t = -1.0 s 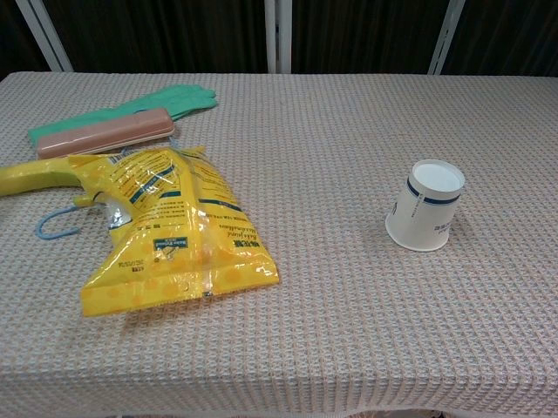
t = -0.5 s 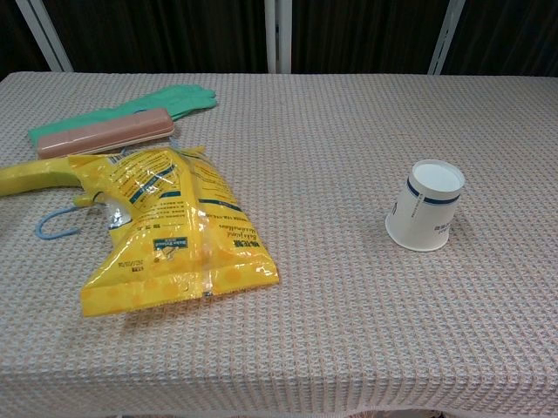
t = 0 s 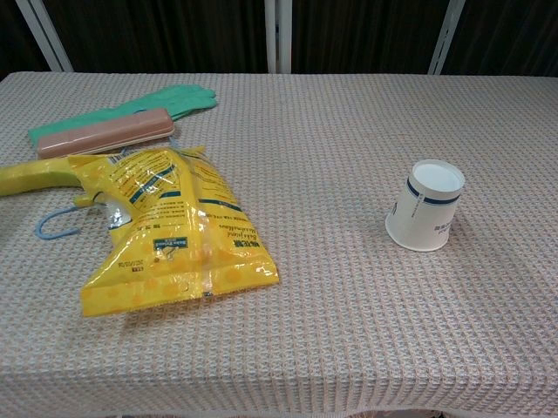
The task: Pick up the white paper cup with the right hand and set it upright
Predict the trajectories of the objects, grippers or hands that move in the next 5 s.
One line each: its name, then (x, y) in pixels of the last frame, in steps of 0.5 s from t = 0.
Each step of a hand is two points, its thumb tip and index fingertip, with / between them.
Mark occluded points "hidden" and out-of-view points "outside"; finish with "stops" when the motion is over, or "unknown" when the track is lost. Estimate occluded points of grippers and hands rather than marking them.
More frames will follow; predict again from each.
white paper cup: (425, 206) (425, 206) (425, 206) (422, 194) (421, 161) (448, 148) (433, 154) (427, 149) (425, 147) (425, 145) (394, 129)
five-fingered robot hand: outside (506, 218)/(389, 131) (455, 225)/(352, 157) (442, 208)/(395, 169) (426, 176)/(414, 133) (464, 166)/(451, 78) (484, 169)/(443, 71) (465, 170)/(416, 87) (432, 172)/(394, 106) (417, 167)/(396, 127) (386, 140)/(382, 98)

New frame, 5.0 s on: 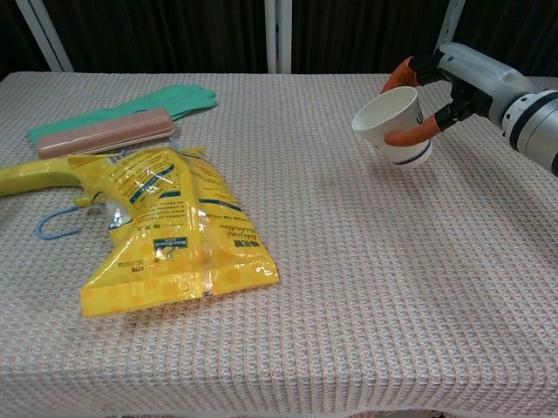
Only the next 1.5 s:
white paper cup: (394, 127) (398, 157) (401, 173) (416, 174)
five-fingered robot hand: (385, 139)/(382, 96) (394, 156)/(390, 122) (407, 186)/(397, 128) (463, 181)/(447, 64)

